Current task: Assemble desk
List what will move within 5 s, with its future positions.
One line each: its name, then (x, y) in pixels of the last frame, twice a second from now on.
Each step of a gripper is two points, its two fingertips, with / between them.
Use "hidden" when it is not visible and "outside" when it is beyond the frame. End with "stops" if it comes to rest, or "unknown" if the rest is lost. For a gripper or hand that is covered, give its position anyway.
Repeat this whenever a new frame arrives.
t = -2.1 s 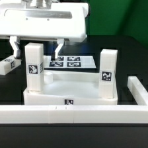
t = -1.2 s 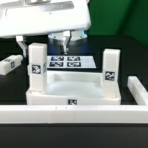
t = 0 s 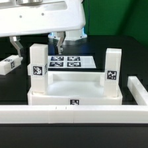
white desk top: (75, 89) (75, 89) (75, 89) (75, 89) (75, 89) (75, 89) (76, 88) (83, 88) (93, 88) stops
white tagged desk leg: (39, 69) (39, 69) (39, 69) (39, 69) (39, 69) (39, 69) (39, 69) (44, 69) (54, 70) (57, 70) (58, 70)
white tagged desk leg: (113, 73) (113, 73) (113, 73) (113, 73) (113, 73) (113, 73) (113, 73) (120, 72) (130, 71) stops
gripper: (26, 56)/(55, 54) (27, 57)/(56, 55) (29, 59)/(59, 60) (29, 60)/(58, 59) (23, 58)/(52, 58) (30, 59)/(48, 59) (33, 59)/(46, 59) (40, 58)/(50, 60) (52, 58)/(56, 61) (52, 57)/(58, 63) (47, 58)/(64, 62)

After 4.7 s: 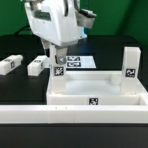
gripper: (50, 57)/(60, 63) (45, 58)/(66, 61) (41, 60)/(71, 59) (45, 61)/(70, 59) (51, 61)/(64, 60) (50, 60)/(63, 61) (53, 60)/(62, 62) (56, 59)/(63, 63) (48, 59)/(71, 63) (43, 61)/(73, 62) (43, 63)/(72, 60)

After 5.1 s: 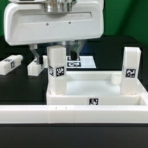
gripper: (43, 63)/(71, 60) (51, 62)/(63, 61) (50, 62)/(64, 61) (52, 61)/(64, 63) (55, 61)/(63, 64) (47, 60)/(69, 64) (43, 61)/(72, 62) (42, 64)/(71, 62) (42, 65)/(69, 61) (48, 64)/(62, 62) (50, 63)/(63, 63)

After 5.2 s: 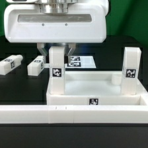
white desk top: (93, 88) (93, 88) (93, 88) (93, 88) (93, 88) (92, 88) (91, 88) (92, 88) (89, 89) (86, 90) (86, 91)
white tagged desk leg: (57, 71) (58, 71) (58, 71) (58, 71) (58, 71) (57, 71) (57, 72) (57, 72) (53, 71) (49, 71) (49, 71)
white tagged desk leg: (131, 71) (131, 71) (131, 71) (131, 71) (131, 71) (130, 72) (129, 72) (130, 72) (127, 74) (124, 77) (123, 77)
gripper: (51, 63)/(64, 63) (53, 62)/(63, 64) (48, 61)/(70, 65) (43, 63)/(73, 63) (40, 65)/(69, 61) (42, 66)/(67, 61) (49, 64)/(61, 62) (49, 64)/(63, 63) (48, 62)/(61, 63) (44, 61)/(56, 63) (42, 50)/(68, 52)

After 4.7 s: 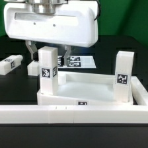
white desk top: (86, 91) (86, 91) (86, 91) (86, 91) (86, 91) (86, 91) (86, 91) (86, 91) (86, 91) (86, 91) (90, 91)
white tagged desk leg: (49, 71) (49, 71) (49, 71) (49, 71) (49, 71) (49, 71) (49, 71) (49, 71) (49, 71) (49, 71) (54, 74)
white tagged desk leg: (123, 77) (123, 77) (123, 77) (123, 77) (123, 77) (123, 77) (123, 77) (123, 77) (123, 77) (123, 77) (130, 76)
gripper: (39, 60)/(62, 64) (48, 44)/(74, 45) (49, 45)/(75, 46) (59, 45)/(82, 47) (66, 49)/(79, 53) (72, 50)/(79, 56) (81, 56)/(81, 64) (80, 66)/(79, 76) (80, 73)/(80, 84) (79, 77)/(79, 83) (79, 79)/(79, 80)

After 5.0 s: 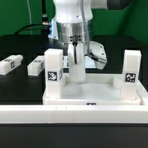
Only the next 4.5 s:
white desk top: (90, 91) (89, 90) (88, 90) (84, 87) (82, 84) (83, 83) (81, 80) (85, 78) (79, 77) (82, 80)
white tagged desk leg: (54, 74) (56, 75) (57, 77) (61, 77) (71, 77) (86, 74) (99, 69) (112, 63) (110, 59) (120, 60)
white tagged desk leg: (130, 76) (130, 73) (129, 71) (126, 67) (122, 62) (117, 56) (106, 50) (93, 47) (78, 46) (76, 46)
gripper: (79, 79)/(79, 80) (78, 79)/(79, 80) (70, 78)/(71, 79) (65, 78)/(66, 79) (58, 78)/(60, 79) (56, 79)/(58, 79) (55, 79)/(57, 79) (58, 82)/(61, 82) (57, 83)/(59, 82) (69, 89)/(71, 88)

